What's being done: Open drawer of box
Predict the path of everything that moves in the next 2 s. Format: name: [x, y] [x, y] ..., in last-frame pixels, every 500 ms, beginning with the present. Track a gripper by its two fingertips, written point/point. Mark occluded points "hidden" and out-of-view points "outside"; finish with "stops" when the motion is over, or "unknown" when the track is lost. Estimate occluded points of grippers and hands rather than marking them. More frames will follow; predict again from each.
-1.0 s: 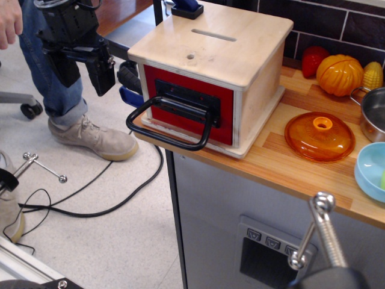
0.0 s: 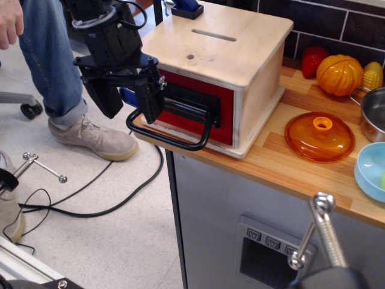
red-fronted wooden drawer with black handle: [188, 107] [188, 107] [188, 107] [181, 117] [170, 132]
black robot gripper: [111, 118]/[150, 123] [135, 122]/[175, 129] [151, 131]/[192, 141] [135, 155]/[177, 167] [113, 184]/[155, 198]

